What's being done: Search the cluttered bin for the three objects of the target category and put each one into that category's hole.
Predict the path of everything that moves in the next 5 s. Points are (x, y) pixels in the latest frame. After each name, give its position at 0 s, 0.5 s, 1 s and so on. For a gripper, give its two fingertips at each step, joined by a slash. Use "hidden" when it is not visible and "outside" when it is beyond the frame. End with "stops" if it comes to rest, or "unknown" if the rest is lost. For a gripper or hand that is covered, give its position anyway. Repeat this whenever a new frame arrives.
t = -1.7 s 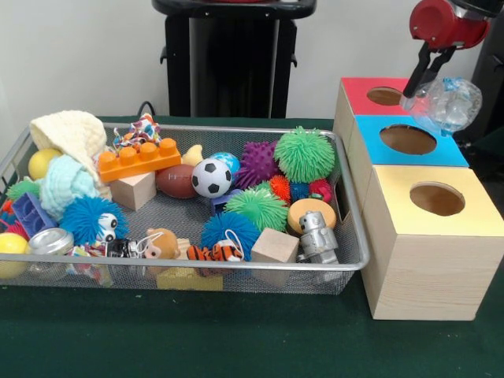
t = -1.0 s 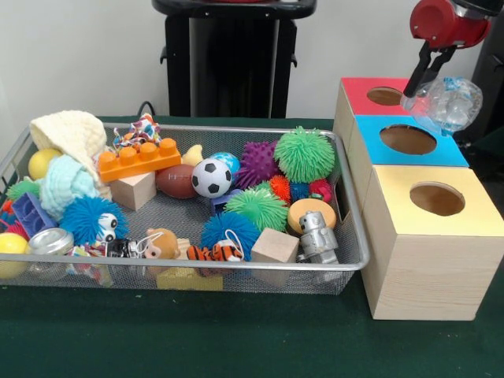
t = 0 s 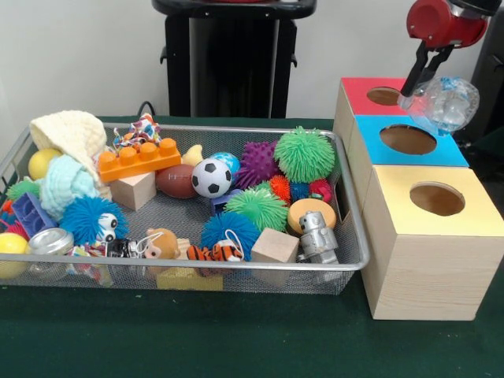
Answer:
clear crushed plastic bottle: (441, 105) (411, 130) (405, 138) stops
gripper: (415, 95)/(411, 96) (419, 96)/(406, 98) (422, 93)/(407, 96) (422, 93)/(406, 96) (417, 94)/(401, 97) (400, 99)/(382, 102) (398, 100)/(380, 103) (416, 65)/(398, 69) outside/(415, 2) outside outside

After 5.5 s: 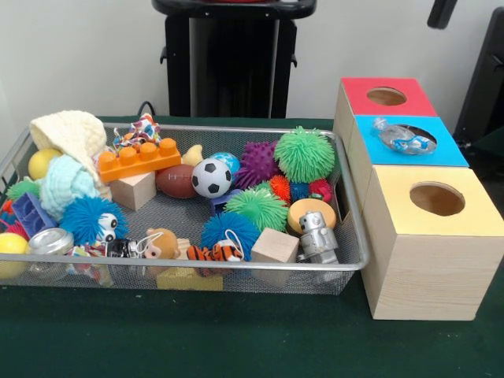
gripper: (438, 25)/(438, 25) (429, 53)/(429, 53) (414, 63)/(414, 63) (417, 84)/(417, 84) (419, 105)/(419, 105) (411, 118)/(411, 118) (408, 121)/(408, 121) (411, 126)/(411, 126) (410, 134)/(410, 134) (402, 138)/(402, 138) (408, 143)/(408, 143)

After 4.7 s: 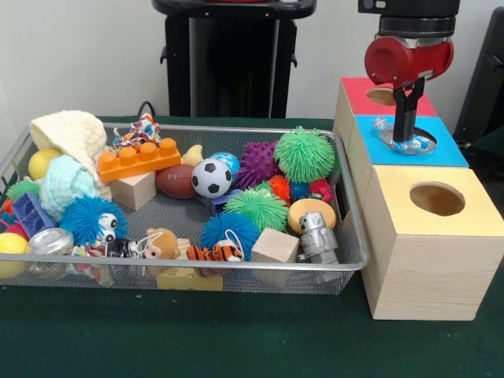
gripper: (403, 139)/(403, 139) (412, 144)/(412, 144) (428, 152)/(428, 152) (429, 160)/(429, 160) (425, 159)/(425, 159) (421, 139)/(421, 139) (429, 122)/(429, 122) (429, 133)/(429, 133) (428, 133)/(428, 133) (398, 136)/(398, 136) (387, 138)/(387, 138)

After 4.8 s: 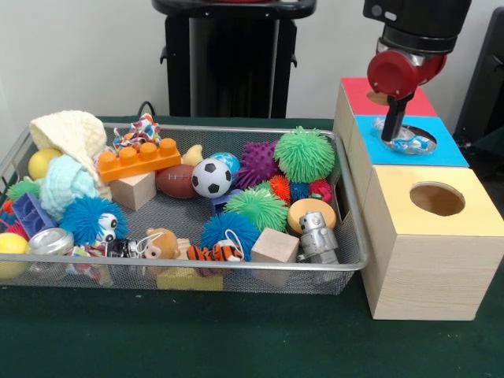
gripper: (390, 139)/(390, 139) (385, 136)/(385, 136) (384, 129)/(384, 129) (379, 127)/(379, 127) (381, 126)/(381, 126) (392, 120)/(392, 120) (401, 114)/(401, 114) (402, 114)/(402, 114) (406, 116)/(406, 116) (410, 125)/(410, 125) (409, 130)/(409, 130)

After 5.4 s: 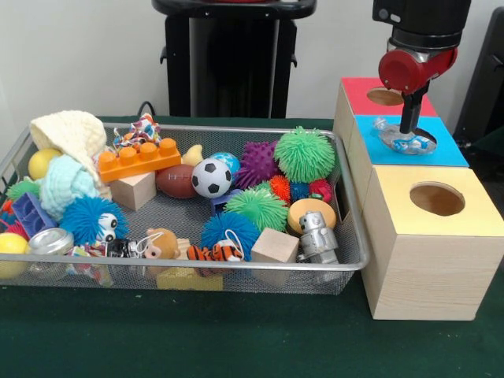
gripper: (409, 131)/(409, 131) (415, 132)/(415, 132) (428, 143)/(428, 143) (431, 146)/(431, 146) stops

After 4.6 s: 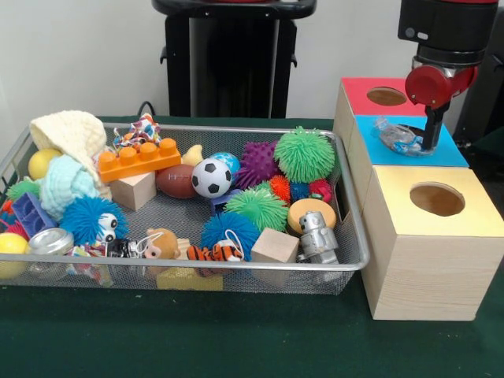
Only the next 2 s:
gripper: (431, 148)/(431, 148) (430, 148)/(430, 148) (436, 157)/(436, 157) (450, 181)/(450, 181) (450, 182)/(450, 182)

